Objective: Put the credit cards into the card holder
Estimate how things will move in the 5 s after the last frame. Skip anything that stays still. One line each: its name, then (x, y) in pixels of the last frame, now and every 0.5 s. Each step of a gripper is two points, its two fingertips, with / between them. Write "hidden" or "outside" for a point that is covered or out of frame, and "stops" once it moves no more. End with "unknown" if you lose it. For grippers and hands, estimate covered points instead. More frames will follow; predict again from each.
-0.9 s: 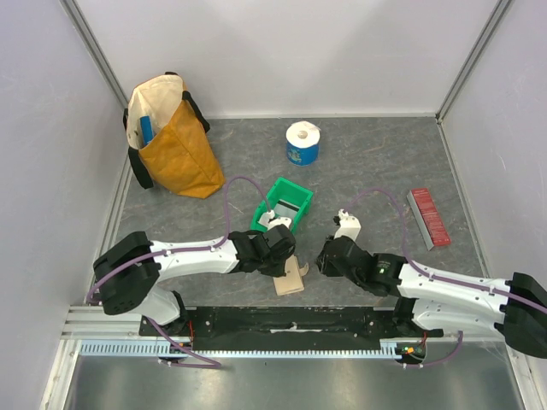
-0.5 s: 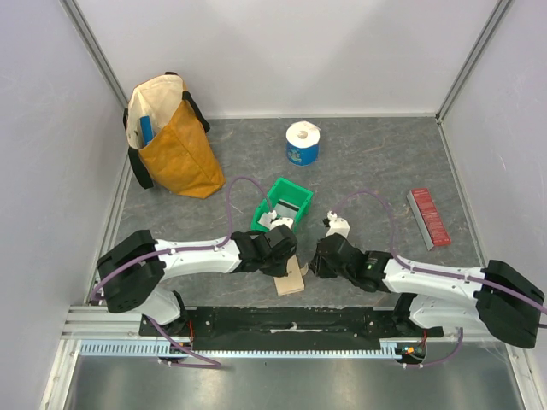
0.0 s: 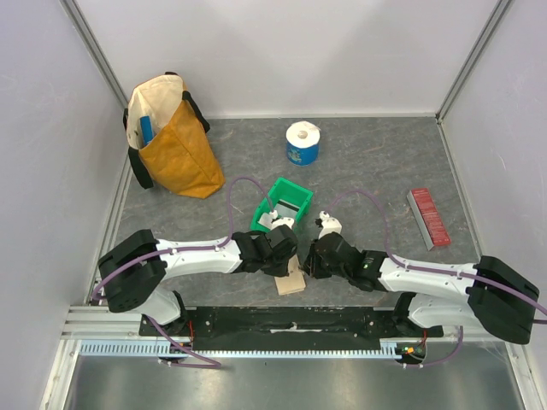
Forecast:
robot's right gripper: (303, 266)/(304, 266) (299, 268)/(300, 268) (293, 267)/(296, 266) (292, 268)/(293, 268) (292, 269)/(293, 269) (291, 268)/(291, 268) (291, 269)/(291, 269) (292, 271)/(292, 271) (293, 272)/(293, 272) (294, 277)/(294, 277) (301, 280)/(301, 280)

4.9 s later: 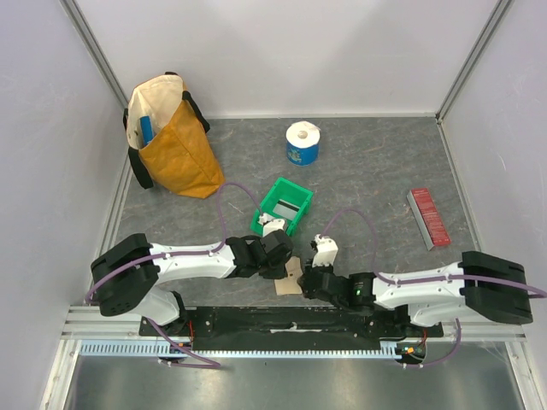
tan card holder: (288, 276) (288, 276) (288, 276) (288, 276) (288, 276) (288, 276) (287, 276) (287, 276) (293, 277) (299, 278) (299, 278)
robot's left gripper: (285, 273)/(285, 273) (278, 270)/(282, 270) (272, 272)/(277, 273) (278, 274)/(279, 274) (278, 275)/(278, 275) (278, 275)/(278, 275) (277, 272)/(277, 272) (272, 270)/(272, 270) (255, 273)/(266, 272) (226, 266)/(250, 259) (207, 253)/(229, 241)
robot's right gripper: (299, 280)/(299, 280) (308, 271)/(314, 270) (299, 276)/(310, 275) (292, 276)/(300, 274) (291, 270)/(295, 269) (289, 271)/(291, 271) (291, 271)/(292, 271) (289, 271)/(289, 271) (289, 272)/(291, 271) (311, 248)/(338, 245) (366, 216)/(394, 226)

